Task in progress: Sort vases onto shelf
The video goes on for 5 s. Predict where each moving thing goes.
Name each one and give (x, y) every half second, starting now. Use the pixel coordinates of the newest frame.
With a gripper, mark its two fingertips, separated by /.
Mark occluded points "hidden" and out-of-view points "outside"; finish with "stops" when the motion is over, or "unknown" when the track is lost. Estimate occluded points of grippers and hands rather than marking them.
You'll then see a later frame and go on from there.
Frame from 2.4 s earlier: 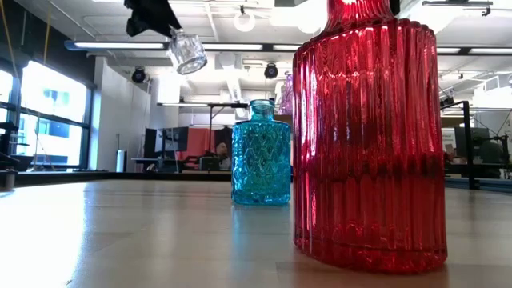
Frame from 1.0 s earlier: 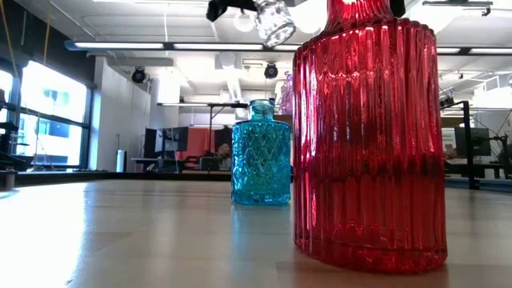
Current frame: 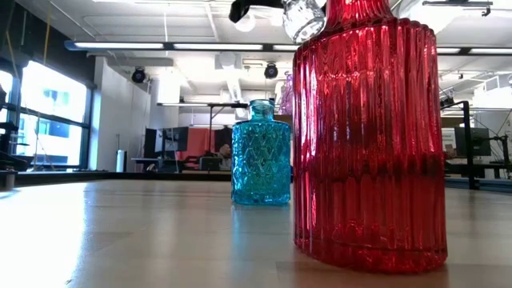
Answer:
clear glass vase: (302, 16) (304, 13) (304, 13) (304, 14) (304, 15) (304, 15) (306, 17) (318, 18) hidden hidden (406, 0)
robot's left gripper: (286, 3)/outside outside outside outside outside outside (287, 1)/outside (284, 8)/outside (286, 6)/outside (281, 15)/outside (273, 26)/(281, 12)
robot's right gripper: (315, 1)/(314, 30) outside/(300, 28) (290, 13)/(294, 41) (289, 25)/(294, 44) (290, 25)/(294, 43) (290, 25)/(294, 43) (290, 27)/(294, 44) (304, 31)/(309, 46) (330, 15)/(337, 27) (366, 1)/(377, 10) (393, 8)/(409, 14)

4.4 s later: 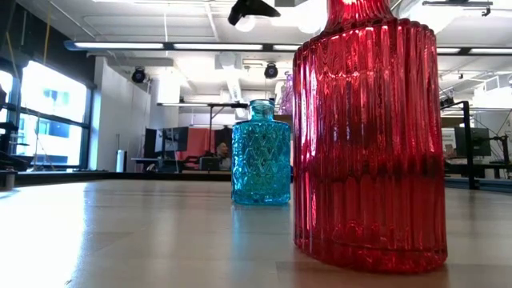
clear glass vase: hidden (399, 0) (430, 6) (436, 27) (429, 52) (424, 75) (425, 88) (426, 91) stops
robot's left gripper: (282, 14)/outside (274, 25)/(283, 11) (270, 30)/(277, 16) stops
robot's right gripper: (360, 3)/(371, 13) (386, 4)/(401, 11) (413, 18)/(432, 21) (416, 45)/(435, 51) (409, 74)/(429, 80) (404, 93)/(424, 98) (404, 103)/(425, 106) (404, 109)/(426, 110) stops

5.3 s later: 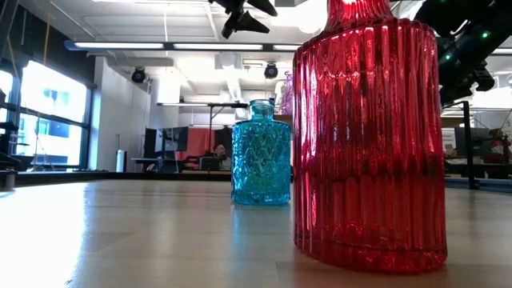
robot's right gripper: (403, 116)/(426, 116) (405, 116)/(429, 116) (404, 118)/(429, 118) (404, 118)/(432, 117) (404, 118)/(436, 116) (400, 113)/(435, 111) (399, 102)/(434, 99) (393, 80)/(426, 79) (393, 52)/(422, 54) (420, 63)/(451, 63) (430, 72)/(447, 72)

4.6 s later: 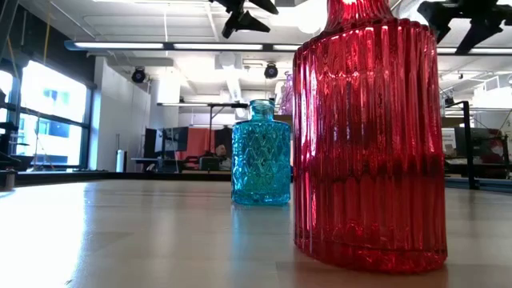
robot's right gripper: (424, 66)/(453, 66) (427, 72)/(441, 72) (414, 72)/(418, 73) (402, 87)/(402, 87) (398, 91)/(398, 91) (395, 91)/(395, 91) (393, 95)/(393, 95) (395, 96)/(395, 96) (400, 97)/(400, 97) (393, 90)/(393, 90) (381, 86)/(381, 86)

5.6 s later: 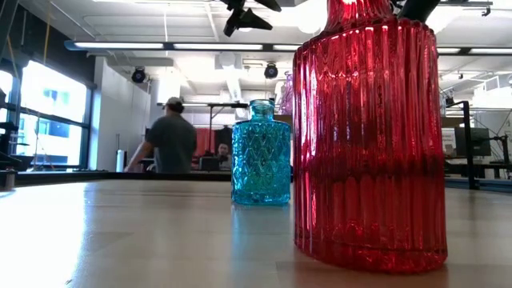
robot's right gripper: (376, 84)/(376, 84) (369, 93)/(369, 93) (376, 88)/(376, 88) (380, 90)/(380, 90) (382, 91)/(382, 91) (386, 91)/(386, 91) (388, 92)/(388, 92) (384, 90)/(384, 90) (363, 75)/(363, 75) (355, 81)/(355, 81) (362, 86)/(362, 86)

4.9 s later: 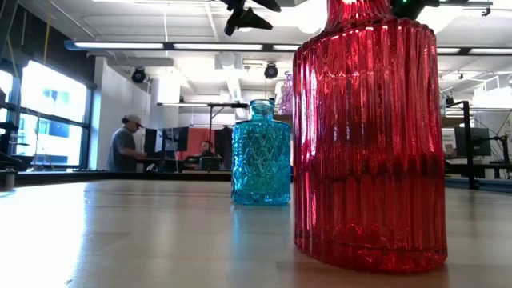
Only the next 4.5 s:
robot's right gripper: (361, 86)/(361, 86) (361, 85)/(361, 85) (357, 89)/(357, 89) (360, 88)/(360, 88) (367, 73)/(367, 73) (346, 80)/(346, 80) (343, 84)/(343, 84) (348, 88)/(348, 88) (351, 89)/(351, 89) (350, 82)/(350, 82)

